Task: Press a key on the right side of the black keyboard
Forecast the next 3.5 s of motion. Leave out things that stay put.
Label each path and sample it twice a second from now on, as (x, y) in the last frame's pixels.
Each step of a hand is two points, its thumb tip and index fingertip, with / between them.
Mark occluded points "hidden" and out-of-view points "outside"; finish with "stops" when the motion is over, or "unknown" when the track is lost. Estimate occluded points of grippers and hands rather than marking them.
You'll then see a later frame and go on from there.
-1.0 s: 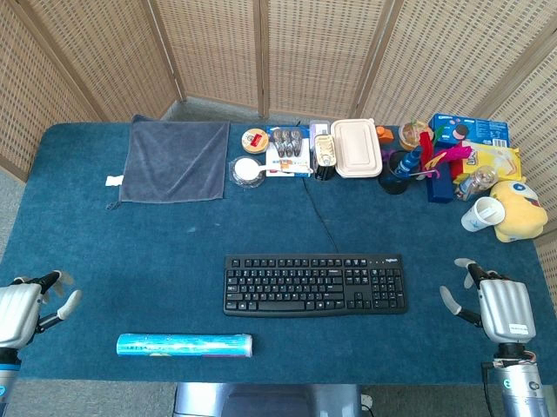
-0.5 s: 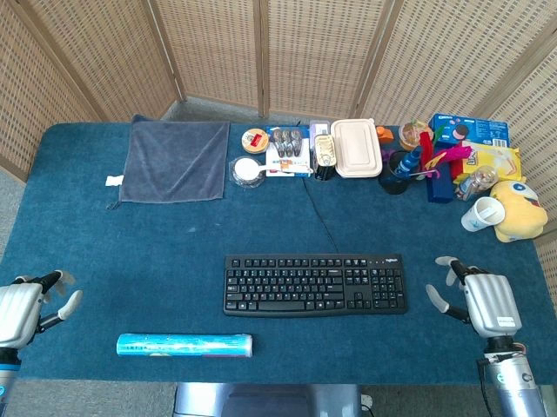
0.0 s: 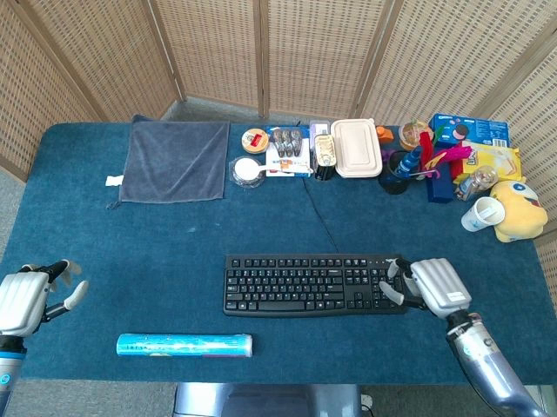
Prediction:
left robot hand: (86, 282)/(80, 271) (92, 282)/(85, 272) (94, 283)/(87, 273) (93, 284)/(86, 274) (91, 285)/(84, 276) (90, 285)/(84, 276) (87, 289)/(81, 279) (83, 293)/(77, 282)
right robot hand: (381, 283)/(386, 262) (361, 282)/(373, 266) (356, 284)/(370, 268) (357, 284)/(372, 269) (359, 284)/(374, 270) (360, 282)/(375, 268) (378, 277)/(391, 263) (403, 272)/(413, 259)

